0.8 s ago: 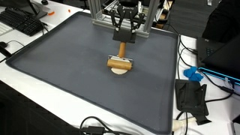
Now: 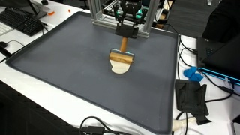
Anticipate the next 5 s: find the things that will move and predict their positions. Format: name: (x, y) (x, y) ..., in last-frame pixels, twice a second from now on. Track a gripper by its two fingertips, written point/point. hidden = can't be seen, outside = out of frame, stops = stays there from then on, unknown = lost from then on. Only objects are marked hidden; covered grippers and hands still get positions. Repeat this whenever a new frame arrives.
wooden dough roller: (122, 53) (124, 47) (126, 41) (128, 35) (128, 31) (128, 31) (128, 31) (128, 28) (128, 26) (128, 22) (127, 13)
black robot gripper: (121, 30)/(132, 31) (124, 26)/(134, 28) (125, 23)/(135, 25) (124, 20)/(134, 21) (125, 19)/(134, 21) (125, 18)/(134, 20) (125, 17)/(134, 18) (124, 13)/(134, 14) (124, 8)/(135, 10) (124, 5)/(135, 7) outside

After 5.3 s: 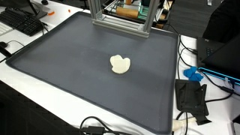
wooden dough roller: (127, 8) (131, 5) (134, 5) (136, 5) stops

